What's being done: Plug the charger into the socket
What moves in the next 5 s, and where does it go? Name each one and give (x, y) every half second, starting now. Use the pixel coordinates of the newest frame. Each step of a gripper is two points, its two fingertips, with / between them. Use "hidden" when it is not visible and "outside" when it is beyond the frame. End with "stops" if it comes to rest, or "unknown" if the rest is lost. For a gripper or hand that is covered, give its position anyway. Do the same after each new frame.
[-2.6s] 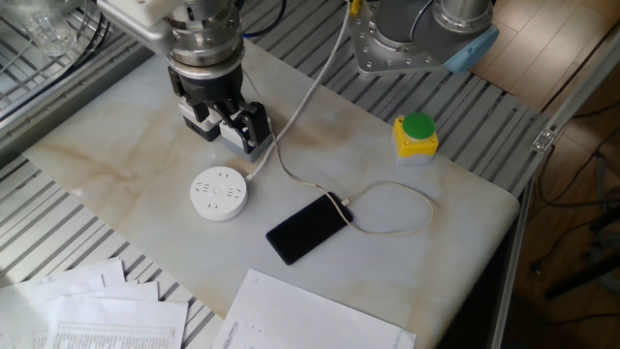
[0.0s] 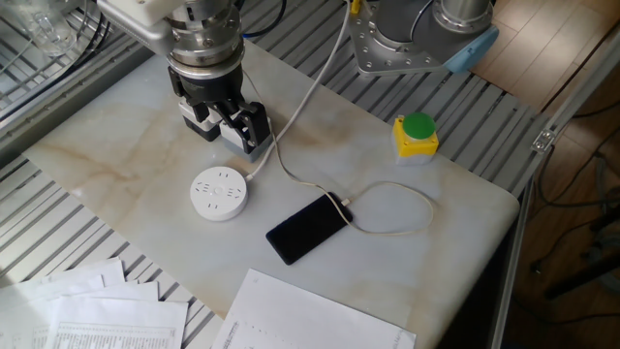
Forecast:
gripper: (249, 145)/(207, 117) (249, 145)/(207, 117) (249, 145)/(207, 117) (219, 137)/(219, 136) (204, 135)/(204, 134) (207, 116)/(206, 116) (204, 101)/(203, 101) (218, 113)/(217, 113) (219, 120)/(219, 119) (227, 129)/(201, 111) (220, 116)/(197, 101)

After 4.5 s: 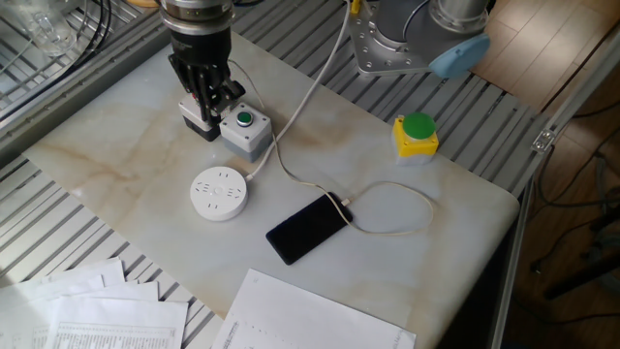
gripper: (226, 128)/(201, 111) (219, 114)/(196, 100) (216, 104)/(194, 92) (216, 103)/(195, 93) (216, 106)/(195, 96) (216, 109)/(196, 99) (216, 109)/(196, 99) (217, 111)/(197, 101) (218, 112)/(199, 103) (217, 113)/(200, 105) (215, 113)/(203, 107)

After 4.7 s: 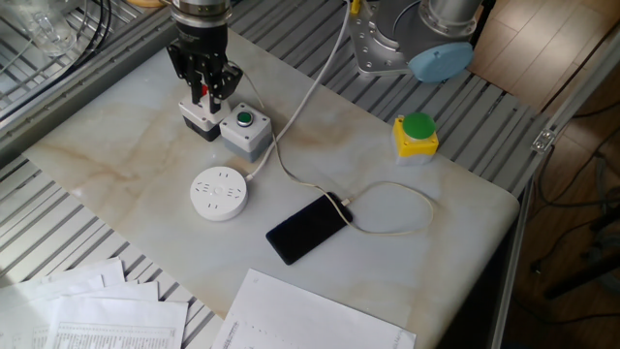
white charger: (213, 105) (213, 105) (211, 104) (204, 101) (194, 105) (195, 125) (207, 149) (215, 155) (217, 158) (211, 171) (205, 184)
gripper: (217, 113)/(201, 105) (214, 113)/(203, 107) (208, 110)/(207, 110) (203, 109)/(202, 109) (196, 104)/(195, 104) (194, 126)/(194, 126) (208, 154)/(208, 154) (217, 159)/(216, 158) (220, 163)/(219, 163) (213, 178)/(212, 177) (208, 190)/(207, 190)

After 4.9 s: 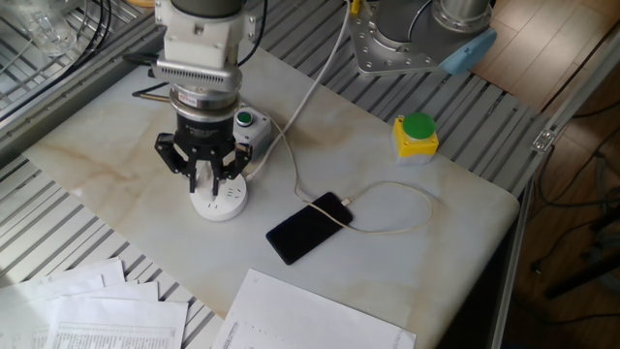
white charger: (204, 183) (207, 187) (207, 190) stops

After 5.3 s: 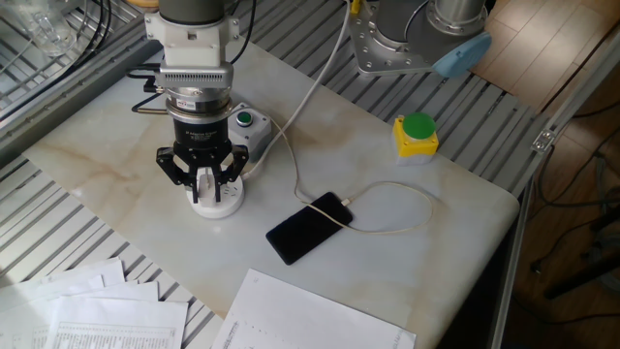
white charger: (206, 191) (206, 189) (206, 187) (206, 186) (205, 187) (204, 188) (204, 185) (204, 183) (204, 182) stops
gripper: (210, 197)/(209, 197) (209, 195)/(208, 195) (207, 193)/(207, 194) (207, 193)/(206, 193) (206, 195)/(205, 195) (206, 197)/(205, 197) (207, 194)/(206, 194) (207, 190)/(206, 190) (207, 187)/(207, 187) stops

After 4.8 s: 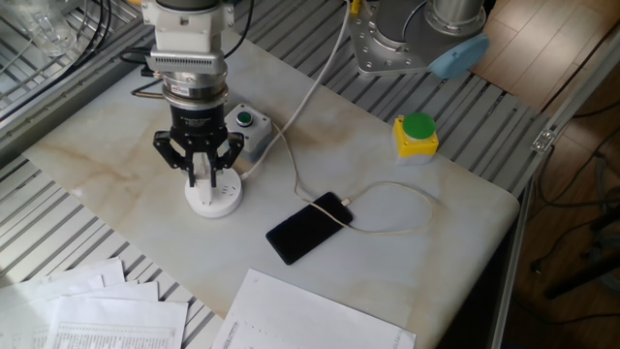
white charger: (202, 179) (204, 176) (206, 173) (209, 171) (210, 167) (213, 164) (213, 162) (214, 160) (216, 158) stops
gripper: (207, 184)/(206, 184) (207, 185)/(207, 185) (209, 174)/(209, 174) (210, 172)/(209, 172) (212, 167)/(211, 167) (215, 164)/(214, 164) (213, 160)/(212, 160) (215, 160)/(215, 160) (217, 159)/(216, 159) stops

